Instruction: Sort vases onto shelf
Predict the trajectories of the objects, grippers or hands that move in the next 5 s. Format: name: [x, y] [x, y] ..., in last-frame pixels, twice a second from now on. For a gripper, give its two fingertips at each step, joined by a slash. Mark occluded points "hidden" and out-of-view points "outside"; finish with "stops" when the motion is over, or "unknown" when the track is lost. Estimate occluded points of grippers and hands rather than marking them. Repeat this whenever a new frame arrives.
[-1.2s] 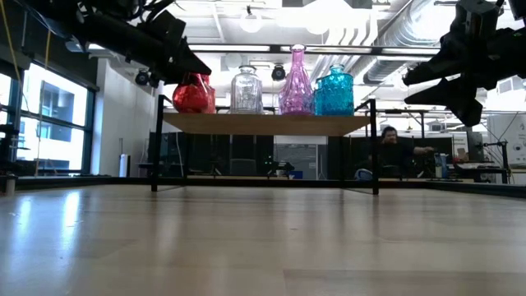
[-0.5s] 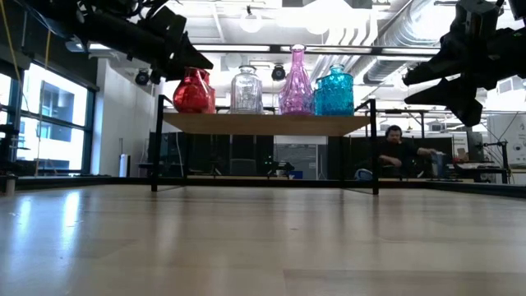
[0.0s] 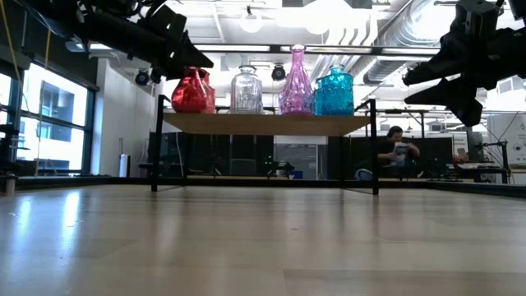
robot's left gripper: [207, 73]/[214, 65] [207, 73]/[214, 64] [208, 68]/[215, 60] [207, 45]/[212, 36] [183, 31]/[183, 18] [180, 70]/[178, 59] [189, 86]/[189, 78] [193, 88]/[193, 80] [192, 88]/[193, 80] [154, 59]/[152, 47] [126, 39]/[121, 24]

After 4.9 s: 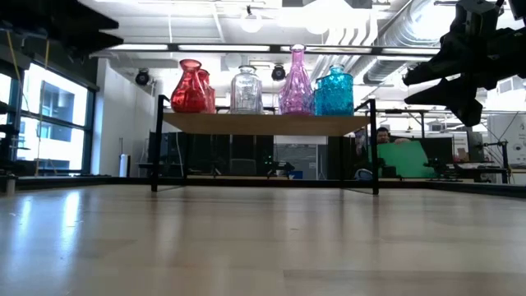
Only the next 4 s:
robot's left gripper: [125, 37]/[121, 22] [141, 66]/[136, 52] [147, 90]/[143, 80] stops

